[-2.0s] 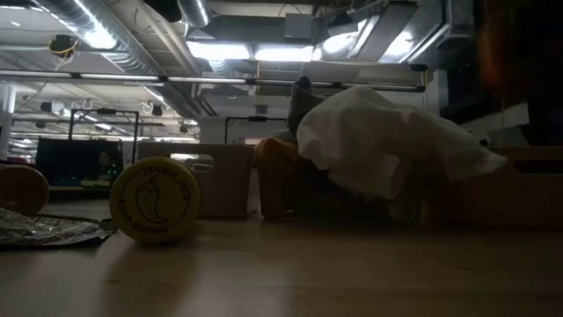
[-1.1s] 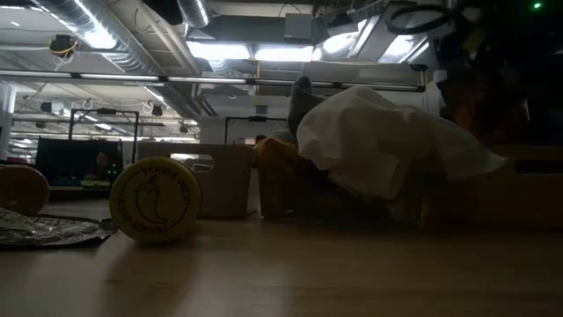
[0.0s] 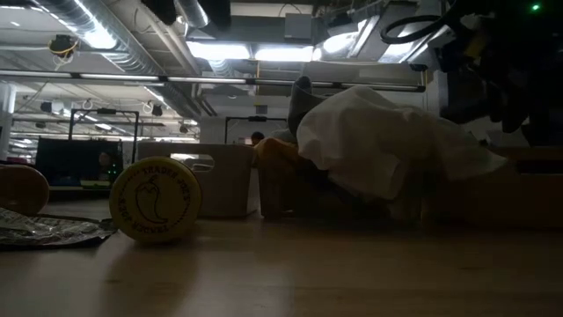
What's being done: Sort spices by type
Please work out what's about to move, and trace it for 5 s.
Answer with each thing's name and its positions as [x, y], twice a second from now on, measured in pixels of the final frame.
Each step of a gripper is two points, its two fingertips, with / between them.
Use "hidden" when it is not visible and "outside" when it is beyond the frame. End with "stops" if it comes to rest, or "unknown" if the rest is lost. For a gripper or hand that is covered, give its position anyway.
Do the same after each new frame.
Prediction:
yellow-lidded spice jar: [156, 200] [156, 200] [156, 200] [182, 200] [178, 199] [188, 199] [243, 146] [277, 108] [281, 105] [285, 101] hidden
robot's left gripper: [225, 29]/[177, 24] [195, 108]/[132, 110] [195, 168]/[133, 178] [211, 196]/[149, 213] [209, 202]/[147, 213] [205, 234]/[157, 243] [248, 191]/[223, 190] [322, 87]/[322, 77] [292, 67]/[301, 64] [274, 109]/[284, 107] [286, 111]/[295, 108]
robot's right gripper: [512, 128]/[501, 118] [514, 128]/[504, 119] [502, 135]/[493, 126] [505, 135]/[496, 127] [516, 136]/[506, 128] [516, 135]/[506, 128] [465, 86]/[458, 81] [417, 28]/[417, 25] [388, 15]/[395, 8] [367, 50]/[369, 47] [318, 78]/[324, 79]

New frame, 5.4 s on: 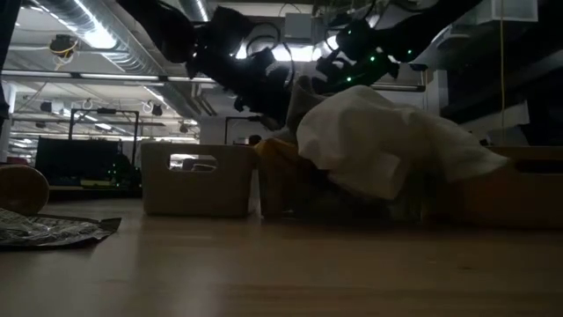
robot's left gripper: [288, 113]/[296, 111] [285, 136]/[293, 136] [285, 145]/[292, 146] [285, 159]/[292, 162] [285, 161]/[291, 164] [283, 160]/[293, 163] [285, 157]/[296, 160] [283, 113]/[294, 111] [215, 90]/[221, 78] [107, 97]/[86, 78] outside/[30, 98]
robot's right gripper: [305, 113]/[311, 114] [293, 123]/[299, 124] [293, 125]/[299, 126] [292, 123]/[297, 124] [292, 123]/[297, 124] [291, 124]/[296, 125] [292, 123]/[296, 125] [311, 94]/[316, 96] [331, 68]/[332, 74] [338, 29]/[333, 39] [352, 0]/[344, 16]

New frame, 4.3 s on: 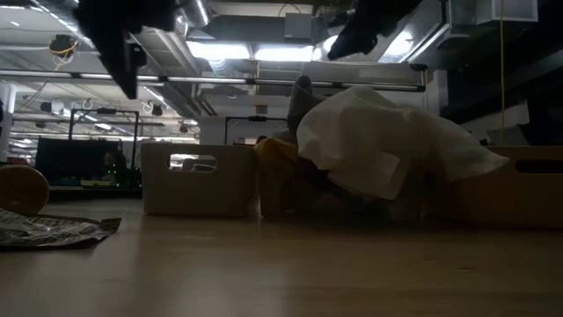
orange-brown spice jar: [18, 190] [18, 190] [18, 190] [18, 190] [18, 190] [14, 190] [10, 190] [8, 189] [14, 189] [23, 188] [37, 151]
robot's left gripper: [136, 98]/[128, 83] [48, 114]/[53, 101] outside/[33, 86] outside/[21, 97] outside/[16, 146] outside/[31, 169] outside/[24, 186] outside/[4, 221] outside/[30, 223] [6, 211]/[30, 219] [44, 170]/[60, 171]
robot's right gripper: [333, 45]/[330, 53] [348, 6]/[342, 21] [352, 2]/[344, 17] [355, 6]/[347, 21] [355, 6]/[347, 20] [355, 6]/[347, 20] [355, 6]/[347, 20] [355, 6]/[347, 20] [355, 6]/[347, 20] [355, 10]/[345, 20] [350, 3]/[341, 15]

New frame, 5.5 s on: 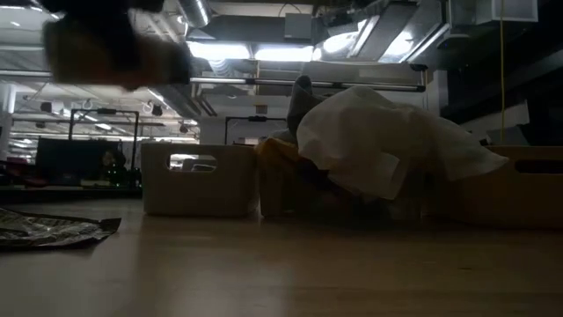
orange-brown spice jar: [116, 58] [188, 7] [202, 2] [216, 11] [220, 12] [223, 12] [223, 14] [232, 26] [269, 54] [299, 84] hidden
robot's left gripper: [133, 90]/[137, 72] [212, 24]/outside outside [245, 22]/[239, 2] [247, 24]/[243, 4] [252, 23]/[250, 2] [252, 23]/[249, 3] [256, 46]/[261, 11] [235, 88]/[237, 74] [221, 118]/[219, 119] [223, 123]/[225, 125]
robot's right gripper: outside outside outside outside outside outside/[244, 1] outside outside/[243, 1] [274, 11]/[272, 32] [301, 71]/[307, 76] [313, 136]/[320, 139]

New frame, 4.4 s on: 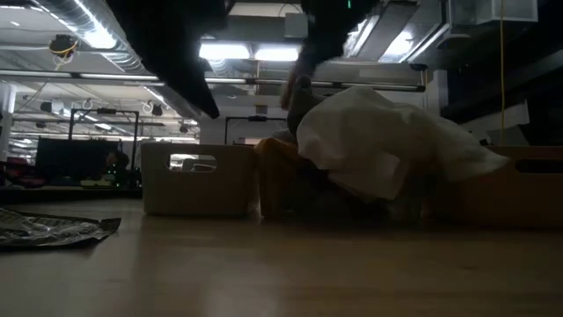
shiny black and orange spice pouch: [42, 229] [42, 229] [42, 229] [42, 229] [42, 229] [42, 229] [42, 229] [41, 229] [40, 229] [46, 217] [57, 198]
robot's left gripper: [219, 117]/[218, 115] [223, 122]/[224, 124] [224, 124]/[226, 127] [224, 124]/[226, 127] [223, 110]/[222, 113] [188, 86]/[177, 58] [58, 94]/[10, 43] [22, 169]/outside [13, 212]/outside outside outside
robot's right gripper: [295, 57]/[300, 63] [313, 125]/[320, 127] [310, 161]/[317, 162] [310, 162]/[321, 163] [323, 126]/[333, 131] [311, 90]/[319, 99] [302, 28]/[303, 47] outside outside outside outside

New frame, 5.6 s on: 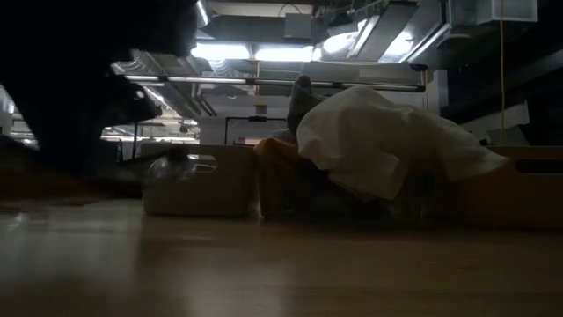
shiny black and orange spice pouch: [70, 174] [141, 46] hidden hidden hidden hidden [391, 5] [479, 70] [512, 139] hidden hidden
robot's left gripper: [75, 178]/[74, 178] [132, 69]/[132, 68] outside outside outside outside outside outside outside outside outside
robot's right gripper: outside outside outside outside outside outside outside [506, 53]/[504, 53] [551, 120]/[548, 120] [544, 126]/[540, 125] outside/[554, 111]

